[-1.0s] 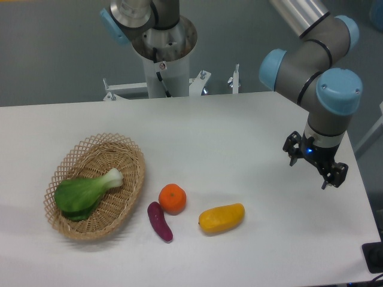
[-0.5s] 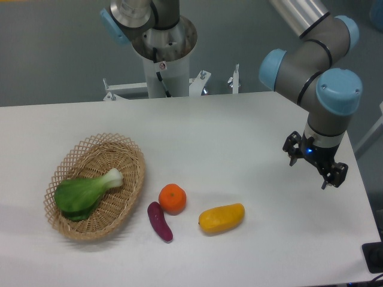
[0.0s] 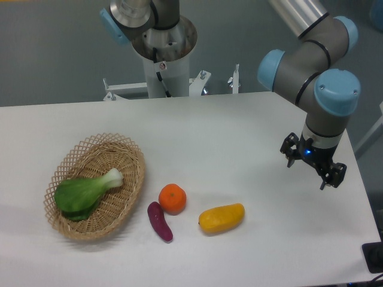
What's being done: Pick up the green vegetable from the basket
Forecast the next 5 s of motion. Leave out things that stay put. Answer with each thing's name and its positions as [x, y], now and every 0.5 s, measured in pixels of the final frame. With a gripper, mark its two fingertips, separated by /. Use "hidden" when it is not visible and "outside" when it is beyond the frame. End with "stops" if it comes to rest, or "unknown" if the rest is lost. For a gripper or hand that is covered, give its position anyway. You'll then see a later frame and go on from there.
green bok choy: [85, 194] [85, 194] [85, 194] [85, 194] [85, 194] [85, 194] [85, 194] [84, 195] [85, 197] [104, 200] [148, 202]
gripper: [322, 187]/[292, 166] [310, 186]/[281, 165] [266, 193]/[236, 174] [198, 197]/[172, 175] [142, 196]/[119, 174] [120, 195]/[98, 173] [115, 193]/[94, 172] [109, 193]/[97, 182] [103, 188]/[97, 183] [115, 194]/[108, 189] [153, 200]/[145, 196]

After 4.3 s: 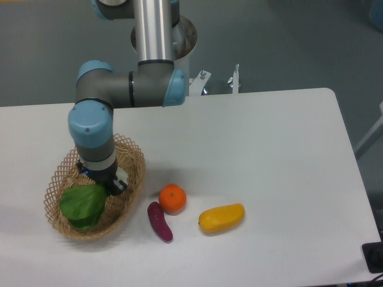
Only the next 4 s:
green bok choy: [90, 200] [134, 201] [178, 203] [224, 202] [260, 196] [276, 192] [288, 190] stops
gripper: [110, 192]/[104, 187] [138, 199]/[131, 195] [182, 199]/[175, 194] [241, 193]/[233, 188] [285, 184]/[277, 179] [306, 181]/[298, 175] stops

